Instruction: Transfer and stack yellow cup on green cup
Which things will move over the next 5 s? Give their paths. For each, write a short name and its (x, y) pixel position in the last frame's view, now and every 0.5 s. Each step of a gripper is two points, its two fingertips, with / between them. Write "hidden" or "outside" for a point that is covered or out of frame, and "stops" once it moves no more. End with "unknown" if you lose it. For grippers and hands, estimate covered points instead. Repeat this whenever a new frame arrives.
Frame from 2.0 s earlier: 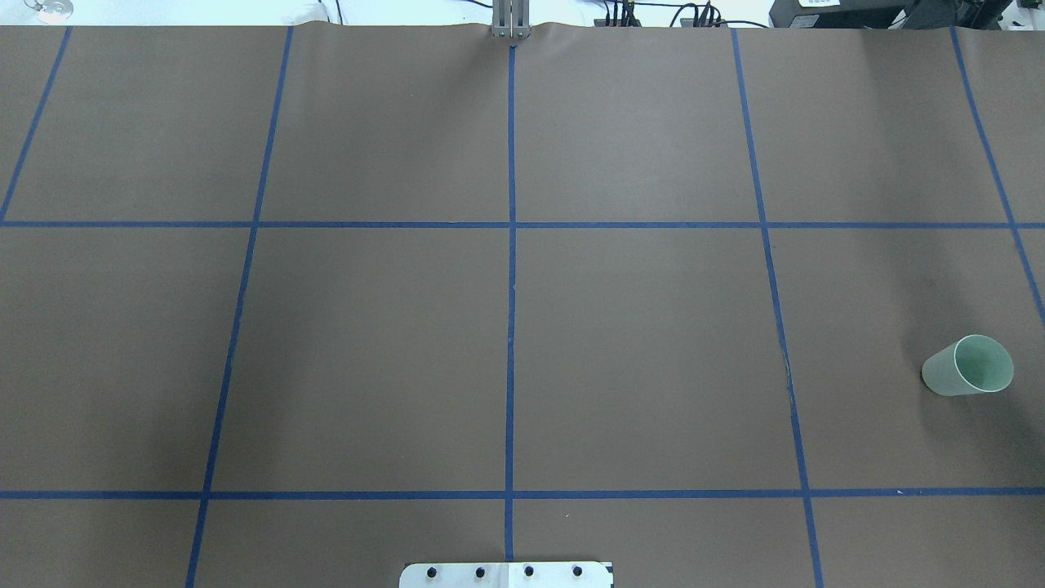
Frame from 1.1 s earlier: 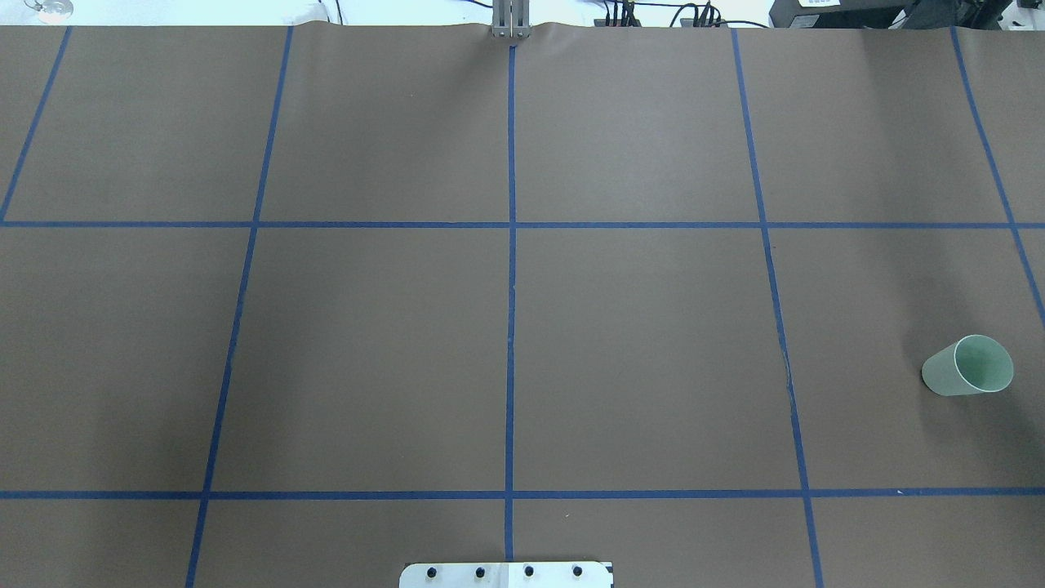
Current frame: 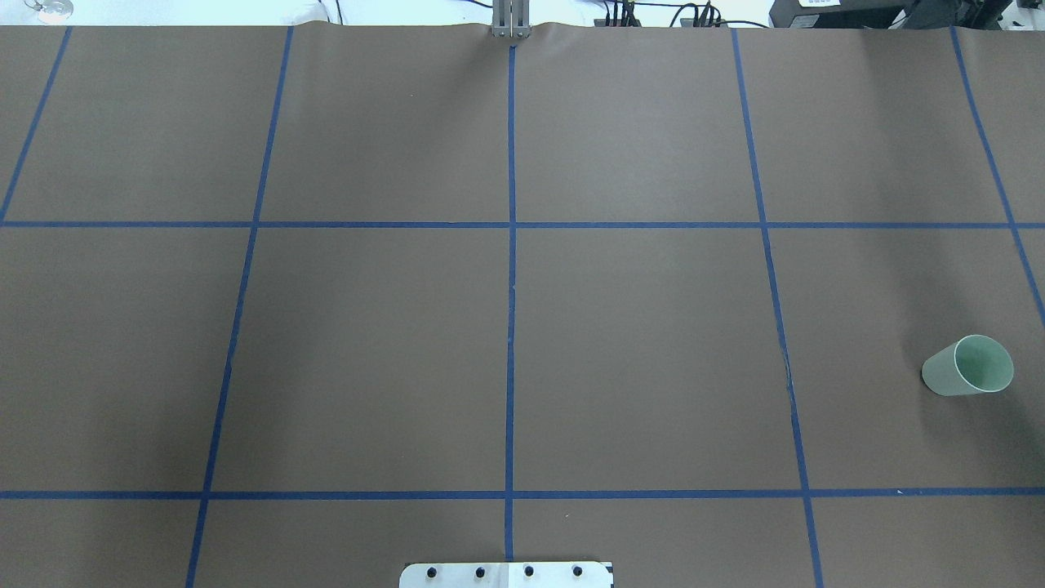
robot's right gripper: outside outside outside outside outside outside (1021, 196)/outside (995, 201)/outside stops

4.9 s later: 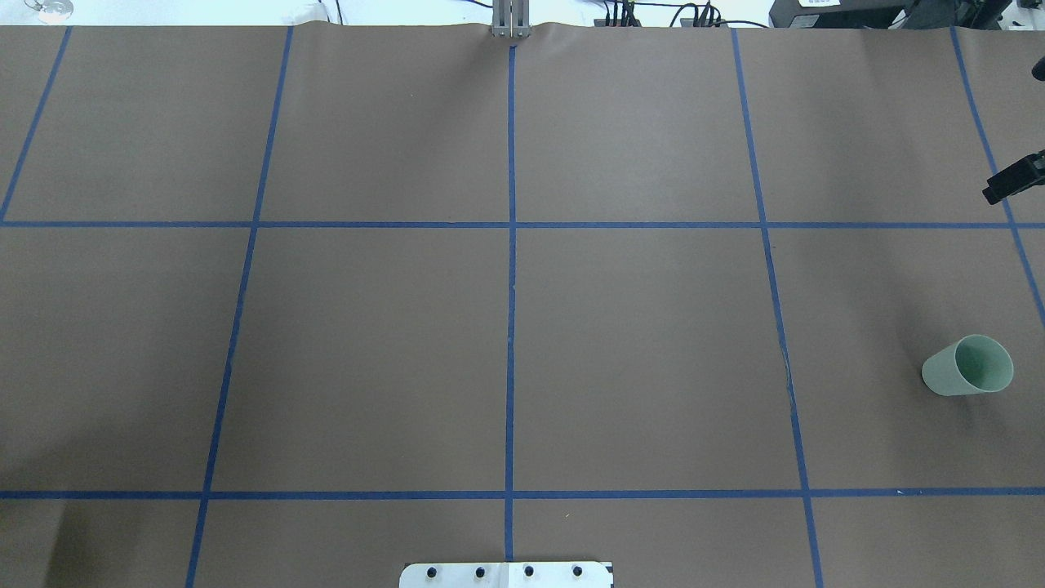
robot's left gripper: outside outside outside outside outside outside outside outside outside outside (59, 250)/(105, 222)
robot's right gripper: (992, 197)/outside (989, 198)/outside (988, 197)/outside (988, 196)/outside (988, 197)/outside (989, 200)/outside (987, 201)/outside (983, 204)/(1043, 180) (980, 205)/(1040, 182) (981, 206)/(1041, 182) (977, 212)/(1034, 188)

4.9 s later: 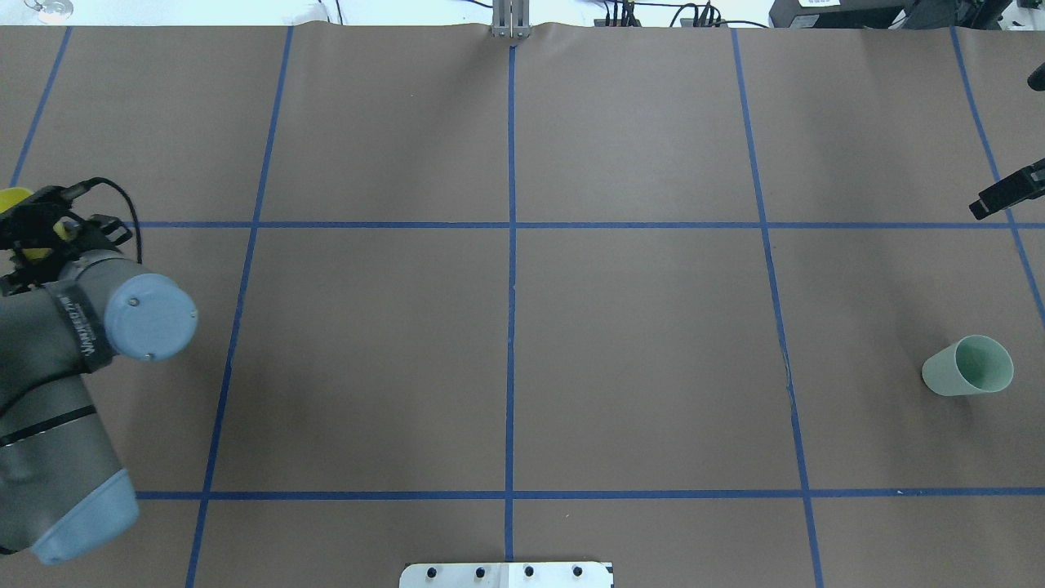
yellow cup: (23, 220) (157, 189) (325, 157) (468, 152) (530, 173) (563, 194) (580, 215) (588, 231) stops
robot's left gripper: (27, 260)/(73, 230) (200, 212)/(248, 195) (352, 169)/(399, 164) (452, 175)/(494, 182) (515, 190)/(556, 205) (546, 208)/(585, 228) (556, 224)/(594, 245) (565, 241)/(604, 266) stops
robot's right gripper: (978, 211)/(1037, 187) (951, 208)/(1005, 183) (913, 201)/(964, 173) (896, 197)/(942, 169) (843, 181)/(889, 156) (719, 160)/(773, 148) (644, 148)/(700, 144) (612, 168)/(671, 168) (603, 178)/(661, 179) (594, 199)/(652, 200) (603, 213)/(651, 214)

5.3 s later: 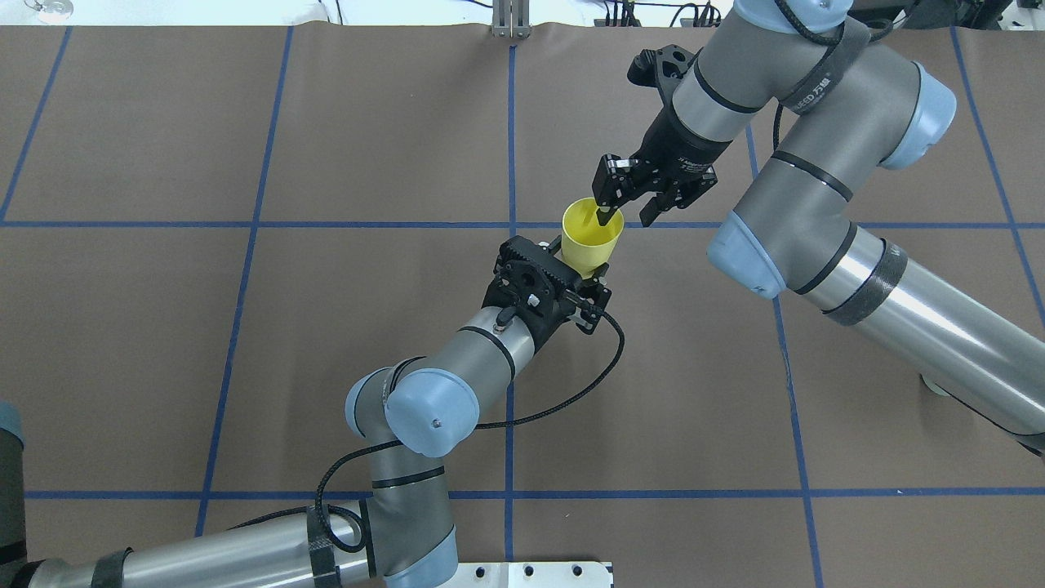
yellow cup: (591, 237) (591, 237) (593, 235) (630, 232) (756, 230) (882, 229) (972, 262) (1009, 306) (1011, 322) (1007, 331) (1004, 340)
robot's left gripper: (567, 241)/(605, 265) (567, 242)/(606, 266) (566, 240)/(610, 267) (559, 235)/(616, 271) (553, 220)/(610, 254) (495, 174)/(553, 196) (384, 139)/(437, 146) (252, 115)/(307, 120) (160, 109)/(218, 110) stops
robot's right gripper: (603, 220)/(642, 220) (608, 225)/(626, 226) (613, 228)/(616, 228) (639, 213)/(641, 213) (766, 159)/(768, 159) (908, 185)/(910, 185) (1022, 257)/(1025, 257) outside outside outside outside

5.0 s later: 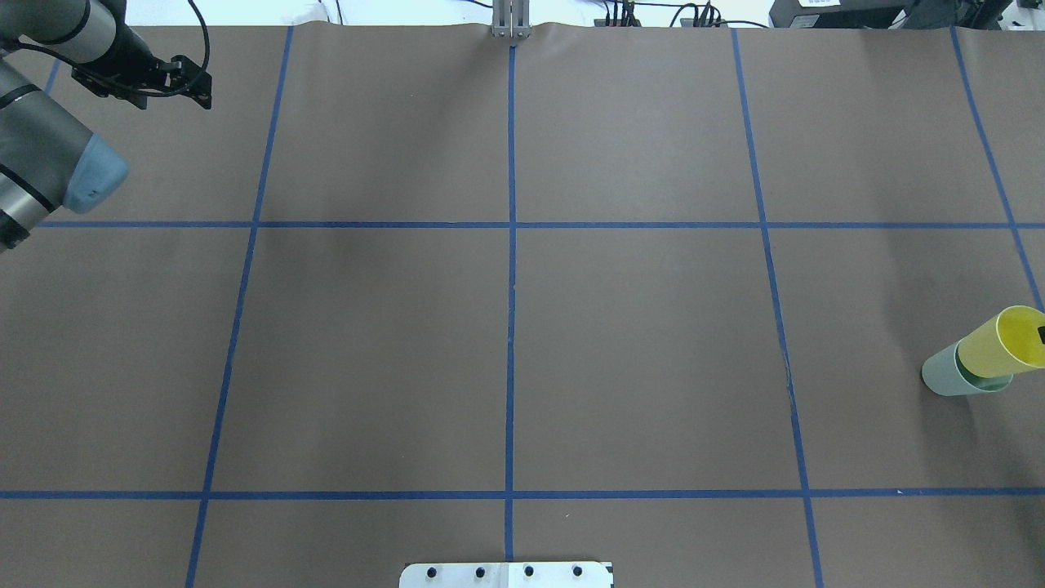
yellow cup: (1004, 341) (982, 363) stops
robot's left gripper: (153, 105)/(212, 106) (150, 102)/(209, 103) (107, 101)/(166, 105) (1, 136)/(58, 143) outside outside outside outside stops
robot's right gripper: (1043, 335)/outside (1027, 340)/outside (1008, 331)/outside (977, 267)/(1037, 260) (993, 199)/outside (1033, 193)/outside outside outside outside outside outside

